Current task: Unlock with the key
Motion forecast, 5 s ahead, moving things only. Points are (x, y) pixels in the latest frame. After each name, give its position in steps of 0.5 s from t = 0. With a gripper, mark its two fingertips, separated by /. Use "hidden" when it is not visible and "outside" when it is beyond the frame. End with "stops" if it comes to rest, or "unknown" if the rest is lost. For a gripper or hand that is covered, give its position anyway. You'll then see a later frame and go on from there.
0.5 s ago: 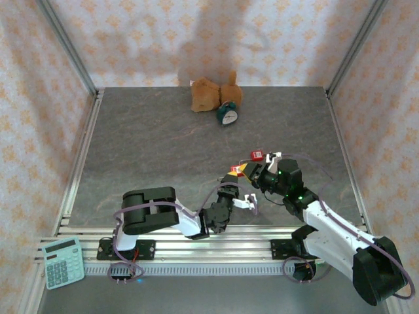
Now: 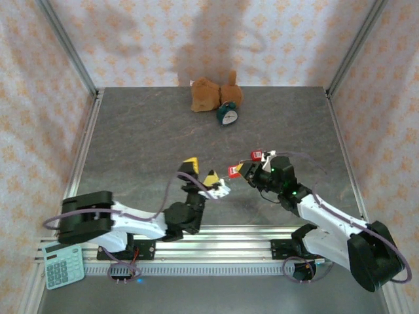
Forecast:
red padlock with key: (231, 173) (224, 169) (216, 166) (213, 164) (216, 163) (219, 163) (219, 163) (220, 166) (222, 172) (221, 173) (218, 172)
robot's left gripper: (196, 159)/(212, 170) (155, 154)/(183, 162) (159, 159)/(184, 168) (163, 160)/(188, 170) (165, 160)/(189, 170) (170, 160)/(194, 172) (173, 161)/(196, 173) (167, 162)/(192, 172) (168, 162)/(191, 173) (171, 163)/(195, 175) (175, 164)/(199, 178)
robot's right gripper: (238, 169)/(239, 171) (221, 176)/(223, 177) (214, 162)/(216, 163) (217, 160)/(219, 162) (219, 156)/(225, 162) (232, 154)/(241, 161) (223, 150)/(235, 157) (222, 156)/(229, 160) (225, 161)/(228, 163) (222, 164)/(224, 166) (219, 157)/(221, 158)

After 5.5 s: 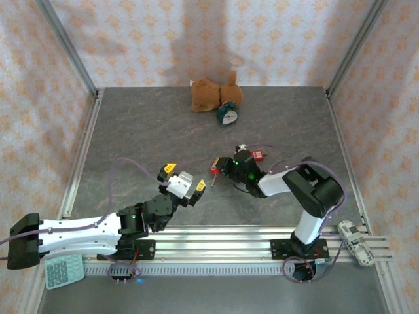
robot's left gripper: (176, 165)/(200, 179) (175, 166)/(199, 180) (175, 166)/(199, 180) (175, 167)/(199, 181) (164, 154)/(192, 164) (115, 154)/(141, 149) (123, 152)/(147, 149) (117, 145)/(141, 140) stops
robot's right gripper: (217, 162)/(219, 163) (213, 161)/(214, 162) (212, 160)/(217, 163) (217, 158)/(227, 162) (229, 129)/(252, 131) (267, 143)/(293, 145) (278, 156)/(303, 156) (284, 153)/(307, 157) (289, 139)/(311, 145) (290, 143)/(311, 151) (289, 143)/(311, 151)

